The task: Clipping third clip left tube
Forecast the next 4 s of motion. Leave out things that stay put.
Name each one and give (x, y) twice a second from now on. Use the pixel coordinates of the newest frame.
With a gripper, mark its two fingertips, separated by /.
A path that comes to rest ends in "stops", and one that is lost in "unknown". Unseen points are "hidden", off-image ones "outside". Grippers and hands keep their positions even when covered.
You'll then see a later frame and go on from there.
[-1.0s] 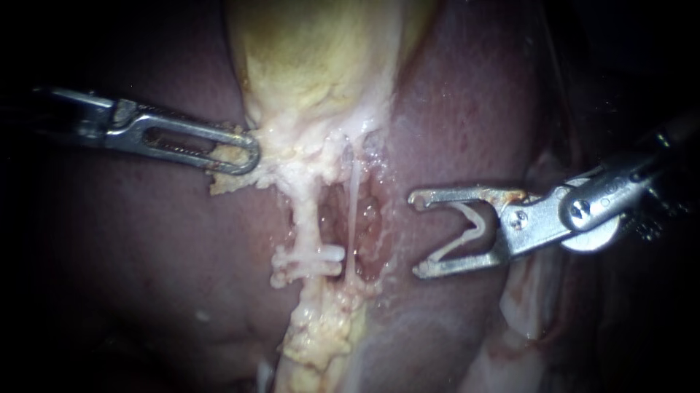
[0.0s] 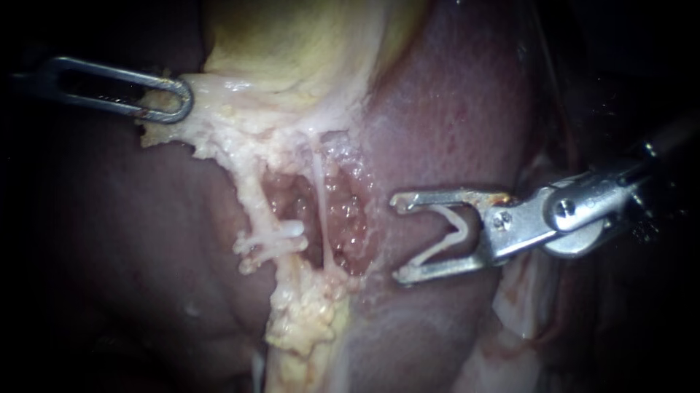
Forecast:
white surgical clip: (439, 237) (349, 234) (331, 224) (315, 224) (291, 222) (257, 218) (247, 217) stops
right gripper: (392, 202)/(396, 277) (304, 202)/(301, 271) (293, 195)/(285, 255) (278, 194)/(269, 258) (254, 192)/(245, 258) (215, 189)/(210, 252) (203, 189)/(197, 251) (199, 190)/(191, 251) (199, 193)/(191, 251)

